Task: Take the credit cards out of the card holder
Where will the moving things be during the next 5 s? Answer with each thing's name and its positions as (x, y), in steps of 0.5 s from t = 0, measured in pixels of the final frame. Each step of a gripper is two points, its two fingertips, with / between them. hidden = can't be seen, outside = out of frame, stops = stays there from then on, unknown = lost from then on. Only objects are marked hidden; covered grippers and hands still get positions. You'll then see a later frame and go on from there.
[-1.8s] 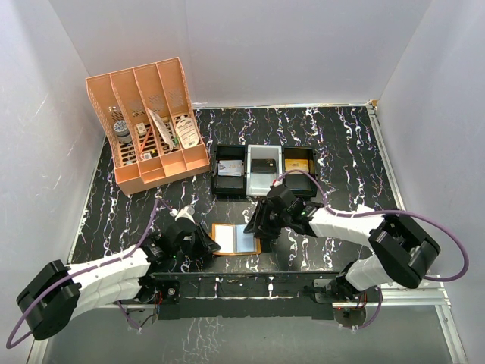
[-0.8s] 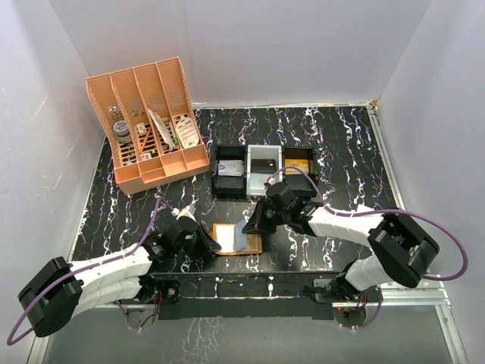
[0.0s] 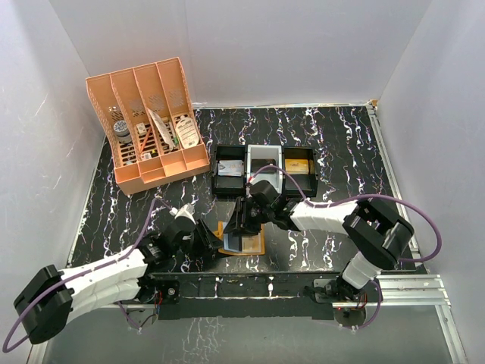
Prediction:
robot's left gripper: (217, 247)/(224, 243) (211, 242)/(223, 236) (214, 246)/(225, 242) (214, 244)/(228, 240) (214, 236)/(222, 234) (213, 238)/(217, 237) (217, 240)/(219, 240) (218, 240)/(220, 240) (218, 239)/(220, 239) (206, 240)/(219, 238) (219, 232)/(233, 228)
robot's right gripper: (224, 231)/(233, 234) (228, 231)/(234, 233) (240, 220)/(248, 223) (238, 230)/(245, 232) (235, 231)/(242, 233) (233, 232)/(241, 235) (232, 235)/(239, 238) (236, 235)/(237, 236) (238, 233)/(239, 233) (242, 233)/(243, 233) (243, 234)/(245, 235)

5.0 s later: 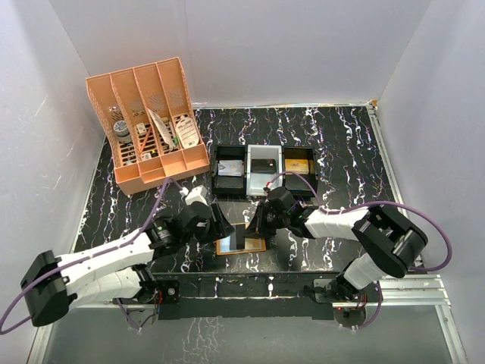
black card: (237, 237) (239, 237) (239, 237) (238, 236) (237, 236) (237, 236) (240, 234) (246, 229) (253, 228) (264, 234) (264, 231)
robot's left gripper: (220, 232)/(233, 228) (230, 239)/(235, 237) (228, 240)/(231, 239) (228, 240)/(231, 239) (228, 241)/(230, 240) (228, 240)/(230, 239) (228, 241)/(230, 240) (220, 241)/(227, 239) (213, 228)/(231, 225) (206, 232)/(229, 229) (200, 232)/(225, 230)
robot's right gripper: (243, 234)/(245, 235) (245, 234)/(247, 235) (243, 235)/(246, 237) (240, 234)/(243, 236) (239, 235)/(242, 237) (237, 234)/(240, 236) (238, 235)/(239, 236) (245, 229)/(246, 230) (252, 226)/(253, 227) (263, 234)/(264, 235) (263, 233)/(265, 233)

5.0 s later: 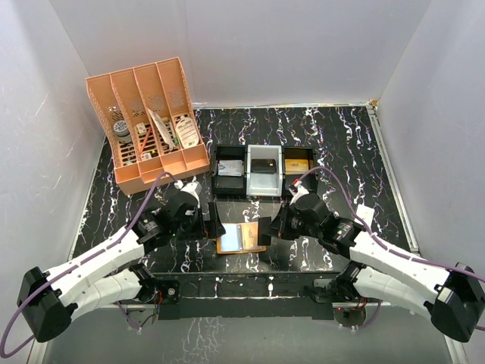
black card: (264, 231) (269, 197) (265, 178) (260, 159) (261, 164) stops
robot's left gripper: (199, 232)/(224, 230) (178, 205)/(203, 200) (167, 203)/(193, 200) (171, 203)/(197, 201) (166, 206)/(193, 203) (164, 206)/(191, 203) (164, 207)/(191, 204) (162, 209)/(190, 206) (160, 211)/(187, 207) (172, 211)/(198, 207) (202, 222)/(217, 216)
robot's right gripper: (263, 231)/(265, 231) (269, 196)/(270, 196) (267, 168)/(268, 168) (263, 162)/(264, 161) (263, 157)/(264, 155) (265, 161)/(265, 159) (264, 161)/(265, 158) (263, 168)/(265, 159) (261, 170)/(265, 159) (257, 151)/(273, 138) (259, 187)/(273, 194)

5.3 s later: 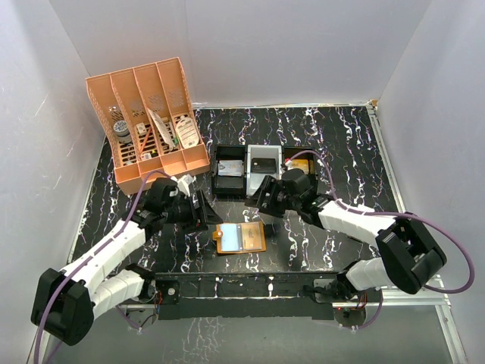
robot's left gripper: (209, 228)/(223, 221) (223, 239)/(235, 234) (214, 239)/(223, 235) (205, 241)/(211, 238) (200, 241)/(205, 238) (200, 239)/(205, 236) (202, 228)/(211, 225) (226, 223)/(238, 219) (233, 229)/(242, 225) (229, 237)/(235, 233) (231, 239)/(234, 237)
robot's right gripper: (247, 203)/(259, 209) (241, 216)/(251, 220) (223, 223)/(236, 226) (220, 227)/(239, 228) (221, 228)/(237, 228) (221, 228)/(234, 228) (211, 226)/(231, 225) (241, 215)/(252, 219) (241, 221)/(249, 224) (247, 229)/(253, 232) (248, 231)/(253, 234)

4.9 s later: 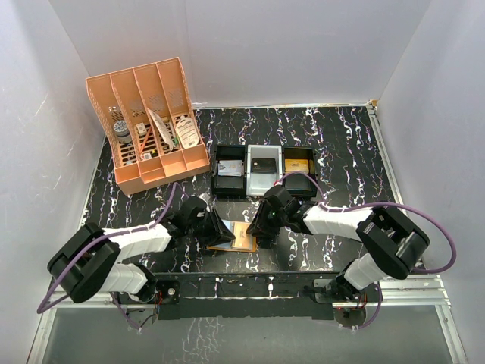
robot's left gripper: (231, 239)/(234, 237) (233, 240)/(236, 239) (235, 241)/(236, 240) (234, 242)/(236, 240) (230, 239)/(230, 238) (231, 236)/(233, 234) (231, 236)/(232, 235) (227, 236)/(228, 235) (224, 234)/(225, 234) (225, 234)/(226, 233) (229, 236)/(230, 235)

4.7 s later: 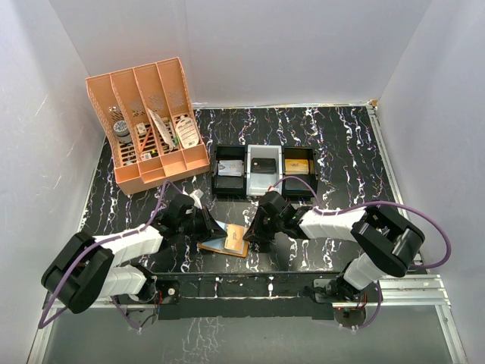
gold card: (234, 238) (233, 238) (232, 238) (231, 238) (228, 237) (226, 237) (224, 235) (227, 235) (225, 234) (220, 228) (217, 219)
robot's left gripper: (226, 234)/(227, 234) (230, 235)/(230, 235) (226, 234)/(227, 234) (225, 236)/(226, 236) (224, 235)/(225, 235) (220, 234)/(221, 234) (221, 233)/(221, 233) (223, 233)/(225, 233) (224, 235)/(225, 235) (220, 231)/(221, 230) (217, 224)/(217, 224)
robot's right gripper: (244, 237)/(247, 238) (245, 237)/(247, 238) (245, 237)/(247, 238) (243, 234)/(247, 236) (230, 231)/(235, 233) (233, 231)/(237, 233) (225, 226)/(231, 228) (231, 232)/(236, 234) (232, 231)/(237, 234) (229, 226)/(241, 230) (228, 211)/(246, 218)

